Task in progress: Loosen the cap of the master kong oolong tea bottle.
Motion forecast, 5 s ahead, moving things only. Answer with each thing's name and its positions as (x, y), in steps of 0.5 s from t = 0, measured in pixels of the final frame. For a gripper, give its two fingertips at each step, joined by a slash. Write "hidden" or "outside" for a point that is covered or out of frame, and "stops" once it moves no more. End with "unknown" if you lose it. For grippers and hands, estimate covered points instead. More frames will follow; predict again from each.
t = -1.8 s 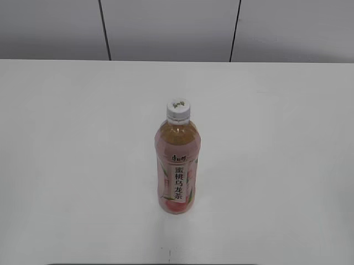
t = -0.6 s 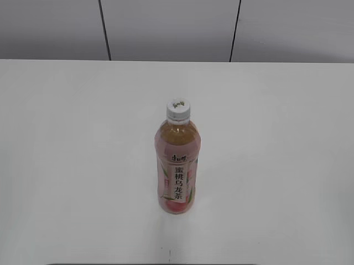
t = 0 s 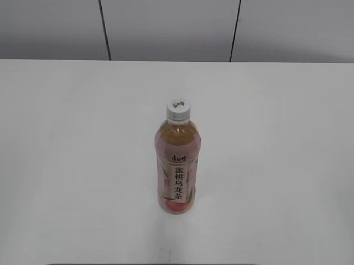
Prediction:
robot's left gripper: outside outside outside outside (38, 84)/(58, 89) (69, 126)/(89, 142) (90, 146)/(106, 174) (94, 153)/(108, 182) (96, 155)/(110, 185) (122, 143)/(134, 175) (150, 131)/(162, 164)

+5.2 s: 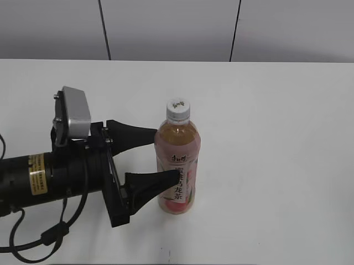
robot's left gripper: (161, 144)/(173, 174) (168, 141)/(180, 169) (188, 133)/(203, 162) (186, 139)/(201, 165) (187, 143)/(199, 164) (187, 143)/(199, 163) (187, 142)/(199, 163) (186, 142)/(199, 162) (186, 142)/(199, 162) stops
robot's right gripper: outside outside outside outside outside outside outside outside outside (296, 31)/(316, 22) (205, 39)/(226, 31)

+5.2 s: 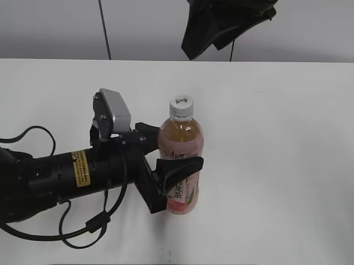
white bottle cap: (181, 105) (186, 113) (184, 109) stops
robot's left gripper: (187, 143)/(199, 163) (190, 148)/(201, 171) (186, 140)/(197, 163) (185, 138)/(197, 161) stops
robot's right gripper: (192, 49)/(214, 41) (168, 64)/(193, 52) (169, 63)/(195, 53) (176, 89)/(201, 77) (171, 105)/(199, 92) (173, 112)/(198, 99) (175, 111)/(196, 100) (176, 110)/(191, 102) (176, 110)/(191, 101) (180, 113)/(186, 99) (186, 114)/(180, 98)

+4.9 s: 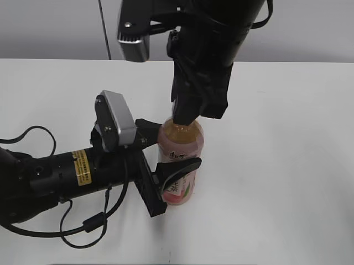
robot's right gripper: (185, 114)/(181, 98) (190, 114)/(177, 99) (193, 111)/(173, 102) (191, 110)/(170, 105) (190, 114)/(169, 103) (187, 126)/(156, 95) (156, 99)/(165, 68) (162, 99)/(190, 79) (163, 84)/(196, 70) (168, 113)/(201, 98) (171, 111)/(198, 100)

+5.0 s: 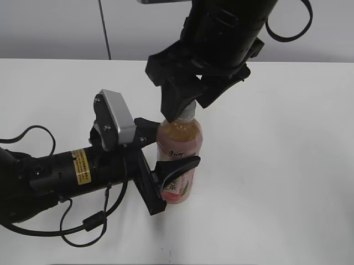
white bottle cap: (184, 106) (183, 107) (183, 107) (183, 107) (183, 108) (183, 109) (183, 109) (183, 108) (183, 108) (200, 96) (222, 80)
robot's right gripper: (171, 112)/(198, 99) (178, 114)/(193, 106) (182, 116)/(192, 104) (188, 118)/(187, 101) (192, 117)/(182, 101) (194, 115)/(179, 100) (195, 113)/(177, 101) (194, 110)/(174, 101) (190, 107)/(169, 101) (187, 106)/(166, 100) (188, 98)/(168, 88)

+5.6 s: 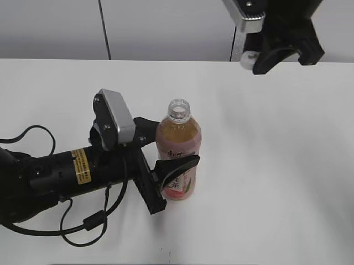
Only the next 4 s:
white bottle cap: (251, 60) (276, 105) (302, 149) (303, 169) (296, 181) (294, 184) stops
robot's left gripper: (184, 136)/(195, 158) (183, 135)/(195, 158) (183, 135)/(195, 158) (183, 134)/(194, 156) (182, 134)/(194, 156) (182, 134)/(194, 156) (182, 134)/(194, 156) (179, 128)/(195, 155) (178, 128)/(196, 155)
robot's right gripper: (264, 68)/(255, 54) (319, 110)/(318, 99) (309, 168)/(316, 160) (302, 168)/(311, 162) (293, 185)/(311, 176) (320, 193)/(346, 186) outside outside outside

